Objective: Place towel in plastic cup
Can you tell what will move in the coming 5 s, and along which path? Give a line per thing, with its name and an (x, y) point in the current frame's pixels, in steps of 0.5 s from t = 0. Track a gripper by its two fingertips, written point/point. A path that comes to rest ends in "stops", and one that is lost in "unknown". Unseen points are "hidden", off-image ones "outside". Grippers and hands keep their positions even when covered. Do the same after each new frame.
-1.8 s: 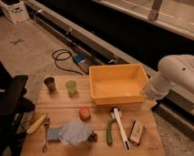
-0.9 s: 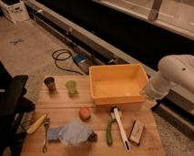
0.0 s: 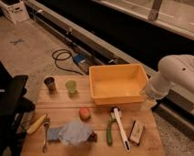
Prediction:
robot's right gripper: (143, 111)/(141, 94) (143, 110)/(140, 93) (126, 106)/(122, 89) (108, 109)/(100, 92) (107, 110)/(98, 93) (98, 113)/(87, 96) (81, 126)/(68, 111) (80, 133)/(67, 118) (80, 134)/(67, 119) (81, 137)/(69, 122) (81, 141)/(69, 126)

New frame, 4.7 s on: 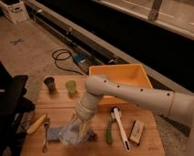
light blue towel: (75, 133) (75, 134) (75, 134) (79, 122) (85, 105) (88, 88) (88, 86) (84, 78) (77, 73) (74, 74) (72, 76)
robot's right gripper: (82, 139)/(69, 124) (80, 142)/(68, 128) (75, 137)/(72, 133) (76, 127)/(75, 126) (82, 106)/(81, 105) (86, 90)/(85, 89) (86, 89)/(85, 88) (82, 80)/(81, 79) (76, 75)/(75, 74) (71, 77)/(71, 76) (70, 78)/(69, 77)

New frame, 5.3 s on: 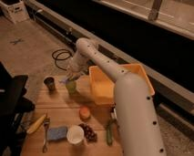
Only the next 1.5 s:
light blue towel: (72, 77) (71, 79) (71, 80) (71, 82)
robot's right gripper: (70, 79)/(69, 78) (71, 85)/(68, 82) (73, 87)/(66, 80) (73, 87)/(66, 80)

